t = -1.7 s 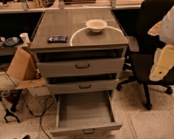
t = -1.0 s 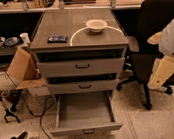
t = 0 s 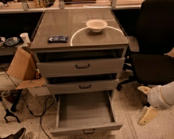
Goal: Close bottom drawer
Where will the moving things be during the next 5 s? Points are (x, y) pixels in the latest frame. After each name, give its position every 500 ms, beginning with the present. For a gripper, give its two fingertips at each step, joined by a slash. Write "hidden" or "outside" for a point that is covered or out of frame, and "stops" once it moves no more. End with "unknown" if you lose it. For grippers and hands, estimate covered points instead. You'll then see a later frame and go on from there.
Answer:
robot gripper with yellow fingers: (138, 88)/(139, 124) (135, 90)/(137, 124) (130, 94)/(133, 128) (124, 100)/(128, 133) (118, 106)/(124, 138) (113, 111)/(121, 138) (106, 119)/(116, 138) (102, 125)/(108, 138) (103, 131)/(104, 138) (102, 133)/(103, 136) (99, 133)/(100, 135)

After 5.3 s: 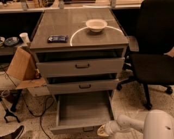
gray drawer with black handle: (85, 113) (85, 110) (85, 107) (85, 104) (85, 101) (84, 100) (84, 100) (84, 100) (84, 100) (84, 99) (84, 96)
robot gripper with yellow fingers: (98, 132)/(98, 134) (96, 127)/(96, 133) (95, 122)/(94, 133) (94, 117)/(92, 133) (93, 112)/(90, 132) (94, 110)/(90, 131) (96, 109)/(91, 129) (96, 112)/(93, 125) (96, 114)/(95, 119) (96, 113)/(96, 114) (97, 109)/(97, 111)

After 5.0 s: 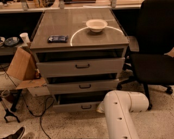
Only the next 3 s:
gray drawer with black handle: (84, 96) (84, 96) (84, 96) (84, 93) (84, 91) stops
robot gripper with yellow fingers: (97, 109)/(97, 111) (97, 109)/(97, 111) (97, 109)/(97, 111) (100, 103)/(97, 117) (100, 100)/(97, 118) (99, 99)/(97, 118) (98, 99)/(97, 118)

